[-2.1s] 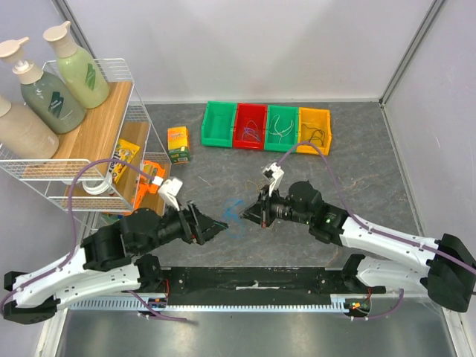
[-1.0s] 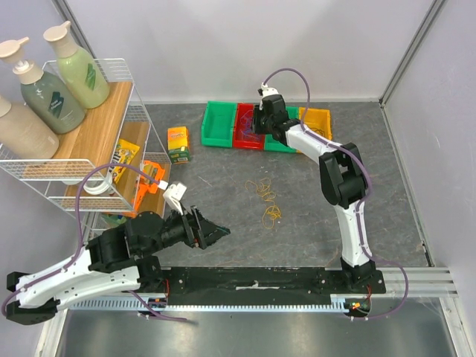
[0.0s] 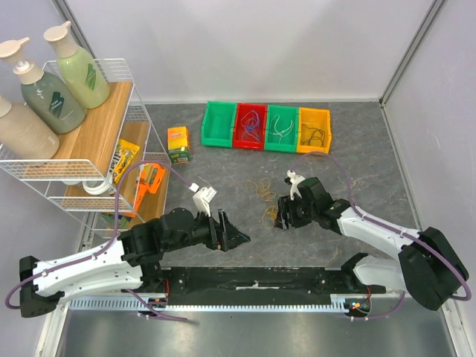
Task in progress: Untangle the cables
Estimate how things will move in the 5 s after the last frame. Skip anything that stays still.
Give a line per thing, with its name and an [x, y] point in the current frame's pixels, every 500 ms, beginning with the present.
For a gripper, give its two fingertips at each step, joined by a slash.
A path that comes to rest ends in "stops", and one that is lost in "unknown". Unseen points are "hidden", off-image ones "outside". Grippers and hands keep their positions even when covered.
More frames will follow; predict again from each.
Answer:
yellow cable: [271, 215] [264, 216] [258, 212] [254, 198] [253, 203] [254, 222] [244, 220] [237, 225] [251, 208] [254, 201] [242, 208]
long orange-yellow cable: [263, 190] [261, 192] [256, 190] [257, 194] [256, 198] [257, 201] [246, 214] [240, 219] [259, 207] [268, 201] [257, 202]
robot's left gripper: [235, 234]/[248, 237] [236, 237]/[248, 240] [236, 235]/[246, 238] [234, 219]/[239, 220] [246, 215]/[250, 215] [250, 208]/[250, 208] [241, 212]/[241, 212] [238, 212]/[238, 212] [237, 208]/[237, 208] [220, 200]/[220, 200] [224, 211]/[235, 214]
robot's right gripper: [275, 225]/[288, 221] [273, 220]/[273, 220] [265, 190]/[265, 190] [261, 201]/[261, 201] [262, 203]/[262, 203] [263, 207]/[263, 207] [269, 211]/[282, 203] [243, 235]/[251, 217] [256, 203]/[256, 203] [299, 208]/[299, 208] [267, 196]/[267, 196]

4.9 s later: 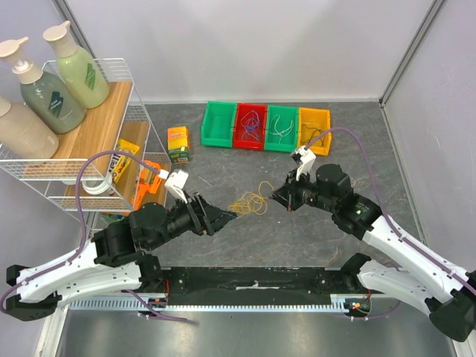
yellow cable: [242, 206] [242, 220] [243, 219] [243, 222] [233, 223] [220, 223] [222, 223] [225, 222] [227, 221] [229, 221] [237, 230]
long orange-yellow cable: [257, 201] [256, 209] [257, 210] [274, 198] [288, 200] [302, 206] [303, 214] [301, 218] stops
robot's left gripper: [224, 211]/[235, 213] [227, 217]/[237, 219] [232, 225]/[240, 227] [239, 230]/[239, 230] [224, 229]/[224, 229] [216, 226]/[216, 226] [225, 226]/[225, 226] [226, 224]/[226, 224] [226, 223]/[226, 223] [224, 222]/[227, 223] [216, 223]/[219, 224]
robot's right gripper: [269, 195]/[269, 195] [265, 202]/[265, 202] [266, 203]/[266, 203] [274, 194]/[274, 194] [358, 166]/[358, 166] [317, 192]/[321, 192] [252, 215]/[259, 206] [239, 226]/[240, 221] [234, 225]/[235, 222] [236, 223]/[236, 223] [244, 232]/[244, 232]

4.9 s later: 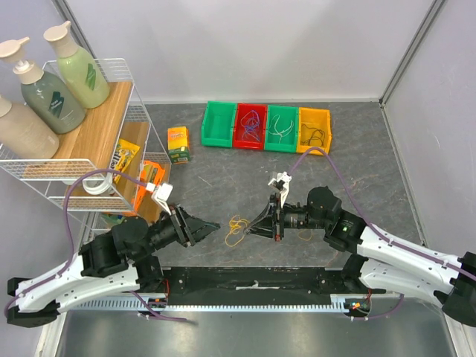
yellow cable: [237, 229] [238, 240] [239, 244] [239, 246] [237, 241] [231, 215] [217, 215] [218, 216] [221, 219] [222, 222] [225, 195]
robot's left gripper: [215, 223]/[219, 224] [223, 226]/[228, 228] [235, 227]/[238, 228] [239, 229]/[242, 230] [232, 224]/[232, 224] [203, 211]/[203, 211] [199, 208]/[199, 208] [203, 209]/[203, 209] [211, 214]/[211, 214] [211, 215]/[211, 215] [200, 219]/[206, 218]
robot's right gripper: [244, 231]/[244, 231] [247, 240]/[247, 240] [247, 243]/[247, 243] [247, 243]/[247, 243] [248, 240]/[248, 240] [292, 209]/[292, 209] [288, 212]/[294, 208] [236, 231]/[242, 215] [224, 223]/[232, 208] [228, 217]/[230, 213] [235, 193]/[235, 193]

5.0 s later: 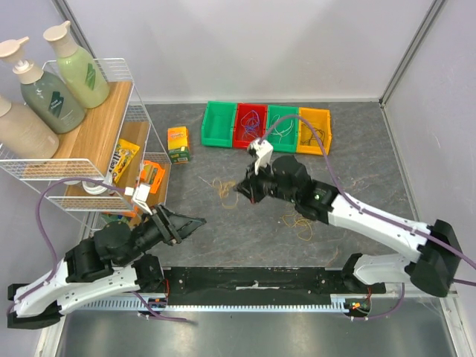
yellow cable: [225, 191] [215, 126] stops
long orange-yellow cable: [300, 222] [300, 222] [300, 222] [300, 222] [300, 222] [300, 222] [299, 221] [285, 216] [272, 212] [259, 208] [260, 201]
robot's left gripper: [199, 219]/[204, 219] [199, 226]/[203, 227] [198, 227]/[203, 227] [200, 227]/[206, 227] [207, 230]/[213, 231] [214, 236]/[220, 238] [216, 239]/[221, 240] [218, 237]/[222, 238] [222, 227]/[226, 228] [243, 226]/[247, 225] [239, 227]/[239, 227]
robot's right gripper: [236, 186]/[236, 186] [222, 126]/[222, 126] [218, 121]/[222, 121] [236, 133]/[253, 132] [300, 201]/[316, 202] [294, 208]/[301, 207] [296, 206]/[296, 206] [274, 173]/[274, 173] [261, 169]/[261, 169] [250, 183]/[250, 183] [260, 170]/[260, 170]

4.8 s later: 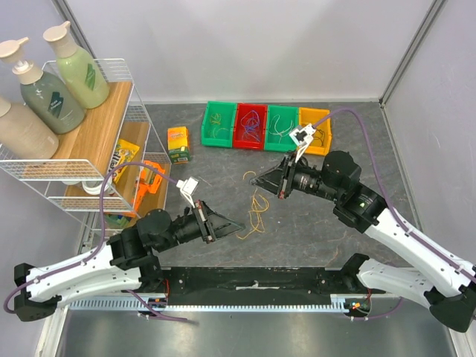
long orange-yellow cable: [257, 208] [269, 185] [288, 179] [284, 181] [289, 178] [308, 164] [307, 159] [273, 180] [258, 217] [267, 237] [252, 159]
robot's left gripper: [244, 225]/[244, 225] [228, 235]/[228, 235] [214, 241]/[214, 241] [208, 243]/[208, 243] [206, 242]/[206, 242] [203, 242]/[203, 242] [198, 243]/[198, 243] [202, 241]/[202, 241] [222, 234]/[228, 232] [220, 239]/[224, 238] [221, 240]/[224, 239]
robot's right gripper: [251, 179]/[251, 179] [314, 118]/[314, 118] [368, 98]/[368, 98] [365, 93]/[365, 93] [377, 100]/[377, 100] [421, 67]/[421, 67] [423, 60]/[423, 60] [356, 78]/[356, 78] [266, 143]/[266, 143] [255, 175]/[255, 175] [241, 110]/[241, 110]

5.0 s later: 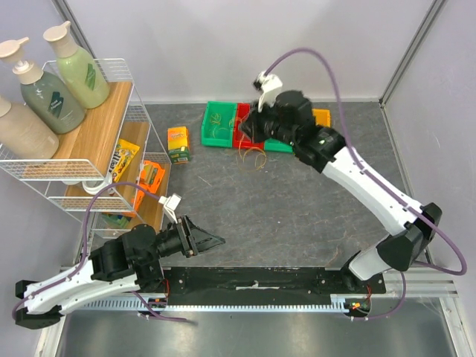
long orange-yellow cable: [251, 150] [260, 189] [243, 199] [238, 205] [238, 186] [232, 212] [224, 232] [218, 240] [216, 245] [216, 254] [214, 255]
robot's left gripper: [221, 240]/[224, 239] [221, 241]/[225, 240] [221, 241]/[225, 240] [221, 242]/[225, 242] [223, 243]/[226, 243] [231, 226]/[237, 230] [231, 227]/[238, 231] [236, 236]/[236, 236] [228, 237]/[228, 237] [228, 240]/[228, 240] [226, 234]/[226, 234]
robot's right gripper: [241, 126]/[241, 126] [246, 170]/[246, 170] [252, 169]/[272, 160] [254, 189]/[272, 183] [253, 175]/[253, 175] [240, 200]/[240, 200] [232, 219]/[232, 219] [228, 225]/[228, 225] [233, 217]/[245, 200] [219, 235]/[217, 209] [218, 256]/[214, 230]

